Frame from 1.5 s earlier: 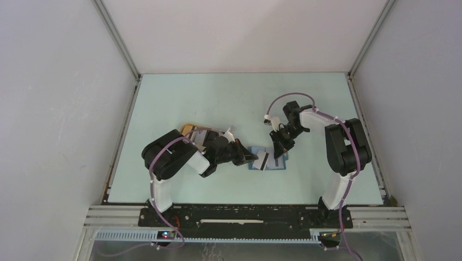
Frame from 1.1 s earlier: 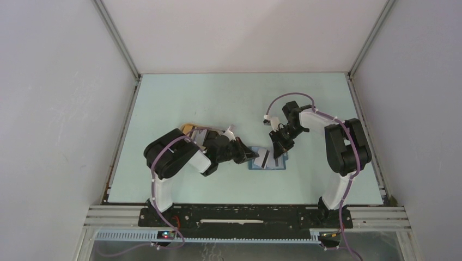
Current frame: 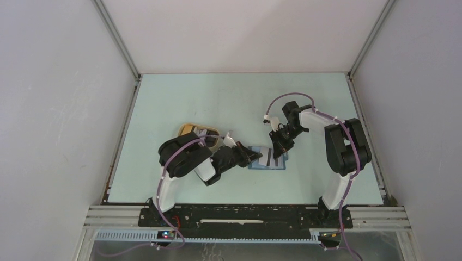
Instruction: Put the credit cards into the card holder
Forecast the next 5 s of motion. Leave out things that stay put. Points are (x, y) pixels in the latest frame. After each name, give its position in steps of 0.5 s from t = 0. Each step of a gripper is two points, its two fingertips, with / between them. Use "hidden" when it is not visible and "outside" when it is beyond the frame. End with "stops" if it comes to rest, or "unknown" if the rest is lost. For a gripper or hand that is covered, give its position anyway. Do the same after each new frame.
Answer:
robot's right gripper: (274, 158)/(275, 158) (273, 159)/(274, 158) (271, 157)/(273, 156) (271, 157)/(273, 156) (271, 157)/(273, 156) (270, 155)/(271, 154) (261, 146)/(262, 146) (256, 149)/(256, 149) (256, 154)/(256, 154) (259, 152)/(259, 152) (260, 152)/(260, 152)

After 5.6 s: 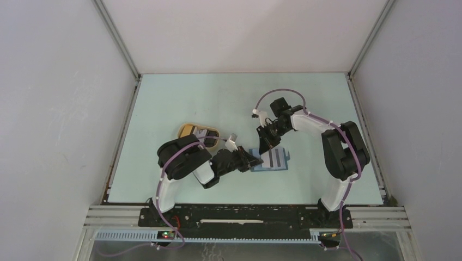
silver card with black stripe: (268, 159) (271, 158) (275, 157) (275, 157) (276, 157) (277, 157) stops
robot's left gripper: (263, 161)/(263, 161) (267, 162)/(267, 162) (271, 161)/(272, 161) (270, 162)/(271, 162) (271, 161)/(272, 161) (271, 161)/(272, 161) (270, 160)/(271, 160) (269, 157)/(269, 156) (267, 157)/(267, 157) (269, 157)/(269, 157) (273, 158)/(273, 158)
robot's right gripper: (260, 153)/(261, 152) (261, 150)/(261, 150) (263, 148)/(263, 148) (262, 152)/(262, 152) (263, 154)/(263, 154) (269, 152)/(269, 152) (273, 152)/(273, 152) (275, 149)/(276, 149) (285, 153)/(286, 153) stops

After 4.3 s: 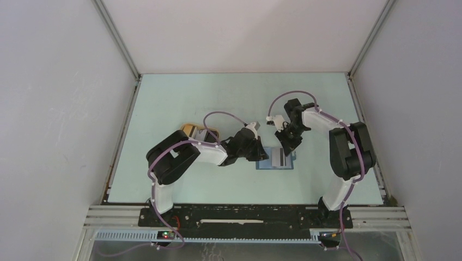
robot's left gripper: (267, 157)/(268, 157) (272, 158)/(273, 158) (275, 159)/(276, 159) (276, 159)/(276, 159) (277, 158)/(278, 158) (279, 158)/(279, 158) (285, 153)/(285, 153) (274, 142)/(276, 143) (221, 124)/(238, 129) (182, 127)/(204, 128) (175, 134)/(197, 133)
robot's right gripper: (287, 155)/(287, 155) (287, 155)/(287, 155) (286, 152)/(288, 150) (294, 151)/(294, 151) (293, 154)/(293, 154) (293, 154)/(293, 154) (291, 153)/(292, 153) (292, 143)/(295, 141) (282, 132)/(288, 121) (262, 142)/(264, 130) (236, 132)/(238, 126)

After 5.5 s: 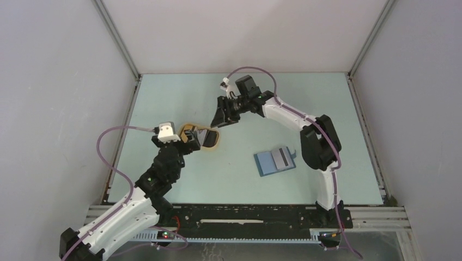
black credit card: (210, 138) (210, 138) (210, 138) (210, 138) (210, 138) (209, 138) (211, 137) (233, 140) (257, 146) (278, 152) (279, 151)
robot's left gripper: (174, 135)/(194, 131) (170, 137)/(190, 131) (170, 137)/(190, 131) (170, 138)/(189, 132) (170, 138)/(189, 132) (169, 137)/(189, 131) (171, 137)/(190, 131) (190, 137)/(206, 137) (215, 146)/(226, 149) (236, 159)/(246, 163) (254, 157)/(262, 161)
robot's right gripper: (211, 126)/(217, 126) (205, 128)/(209, 129) (206, 134)/(209, 135) (206, 134)/(208, 135) (207, 133)/(207, 133) (210, 131)/(210, 131) (218, 131)/(218, 131) (237, 134)/(237, 134) (275, 144)/(275, 144) (283, 147)/(283, 147) (285, 146)/(285, 146)

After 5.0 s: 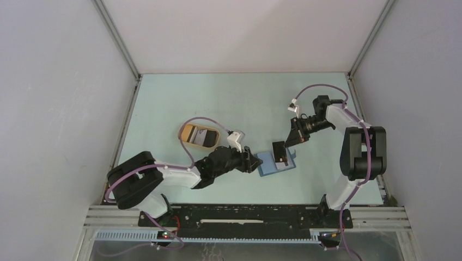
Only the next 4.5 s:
black credit card: (279, 151) (280, 152) (281, 153) (280, 154) (280, 155) (279, 157) (279, 158) (278, 160) (276, 160) (274, 160)
robot's left gripper: (255, 158)/(262, 161) (260, 157)/(265, 159) (264, 159)/(266, 160) (264, 164)/(264, 164) stops
robot's right gripper: (285, 146)/(285, 146) (285, 146)/(285, 146) (285, 147)/(285, 147) (285, 147)/(285, 147) (284, 149)/(284, 149) (283, 152)/(283, 152) (282, 153)/(282, 153) (281, 154)/(281, 154) (279, 155)/(279, 155) (277, 154)/(277, 154)

